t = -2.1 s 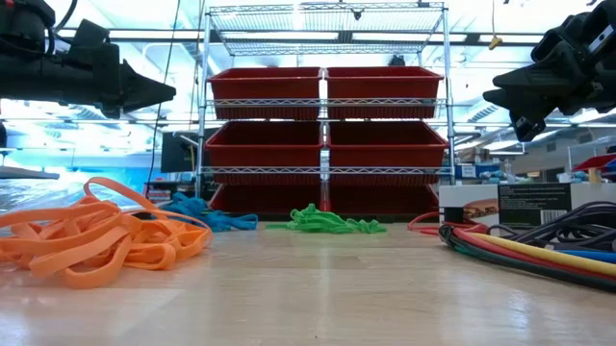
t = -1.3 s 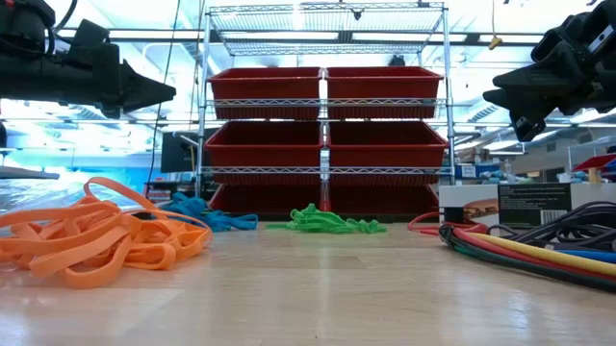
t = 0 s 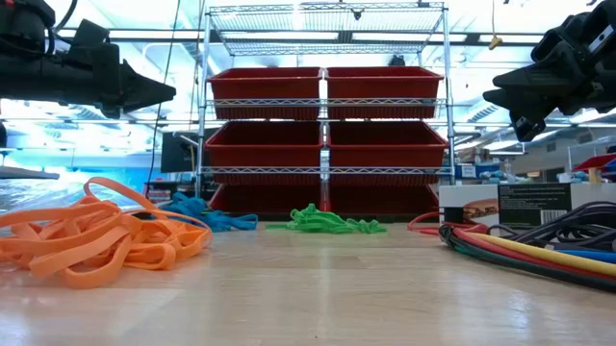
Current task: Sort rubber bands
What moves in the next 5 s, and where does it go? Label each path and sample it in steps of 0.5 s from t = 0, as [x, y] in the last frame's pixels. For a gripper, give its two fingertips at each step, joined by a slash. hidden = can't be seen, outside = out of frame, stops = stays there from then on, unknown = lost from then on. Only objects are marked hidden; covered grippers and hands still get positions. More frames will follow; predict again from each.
robot's right gripper: [491, 85]/[484, 96] [491, 85]/[484, 96] [491, 85]/[484, 96] [490, 79]/[483, 90] outside outside [336, 68]/[339, 72] [406, 117]/[405, 119] [477, 161]/[469, 160] [314, 51]/[317, 61] [183, 18]/[187, 32]

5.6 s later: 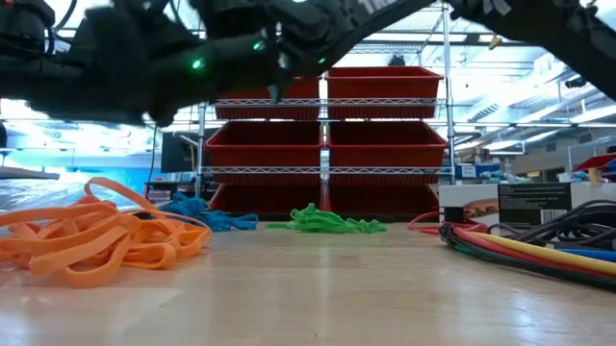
clear plastic zip bag: [43, 197] [41, 200] [46, 200] [67, 186] [60, 190] [52, 193] [49, 188] [63, 155] [62, 155] [63, 164] [74, 173]
robot's right gripper: [35, 106]/[50, 112] [57, 204]/[72, 202] [126, 236]/[126, 236] [143, 171]/[143, 171] [149, 187]/[157, 188] [63, 214]/[86, 209] [92, 231]/[93, 231] [66, 162]/[66, 162] [82, 169]/[83, 169] [83, 169]/[86, 170] [95, 175]/[95, 175]

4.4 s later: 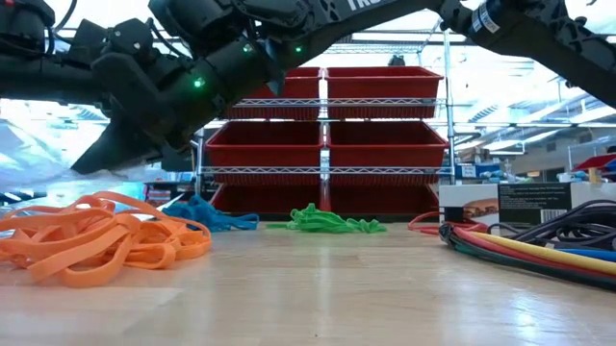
clear plastic zip bag: [60, 161] [75, 174] [70, 169] [82, 82] hidden hidden [397, 14] [355, 38] [298, 48] [296, 65] [311, 71]
robot's left gripper: [173, 97]/[176, 92] [173, 97]/[176, 92] [173, 97]/[176, 92] [172, 88]/[175, 83] [171, 74]/[173, 66] [171, 76]/[174, 68] [172, 82]/[174, 72] [189, 78]/[185, 59] [235, 93]/[235, 73] [286, 88]/[286, 66] [269, 86]/[268, 65]
robot's right gripper: [83, 169]/[86, 170] [96, 176]/[96, 176] [87, 171]/[87, 171] [142, 70]/[142, 70] outside outside outside [355, 61]/[355, 61] [312, 68]/[312, 68] [323, 90]/[323, 90] [334, 79]/[334, 79]

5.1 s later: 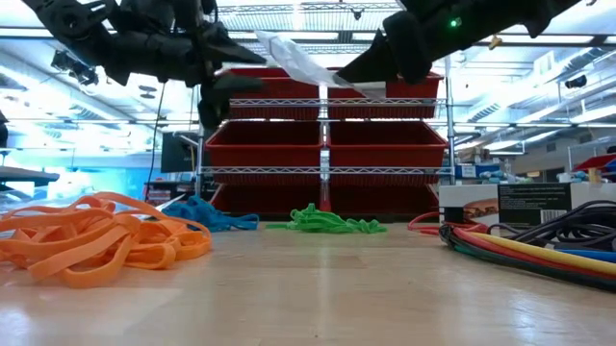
clear plastic zip bag: [314, 71] [315, 76] [315, 81] [314, 80] [309, 76] [299, 112] [278, 118] [291, 110] [298, 111] [299, 118] [305, 123]
robot's left gripper: [267, 80]/[265, 59] [268, 70]/[266, 47] [280, 79]/[278, 55] [288, 86]/[287, 75] [286, 68]/[286, 68] [279, 88]/[279, 88] [255, 102]/[255, 102] [283, 86]/[283, 86] [293, 76]/[293, 76] [276, 102]/[276, 102] [268, 113]/[268, 113]
robot's right gripper: [335, 78]/[335, 78] [339, 88]/[339, 88] [339, 90]/[339, 90] [338, 91]/[338, 91] [337, 92]/[339, 91] [327, 74]/[335, 79] [318, 42]/[326, 52] [291, 64]/[306, 72] [300, 85]/[310, 89] [327, 117]/[327, 117] [332, 114]/[332, 114]

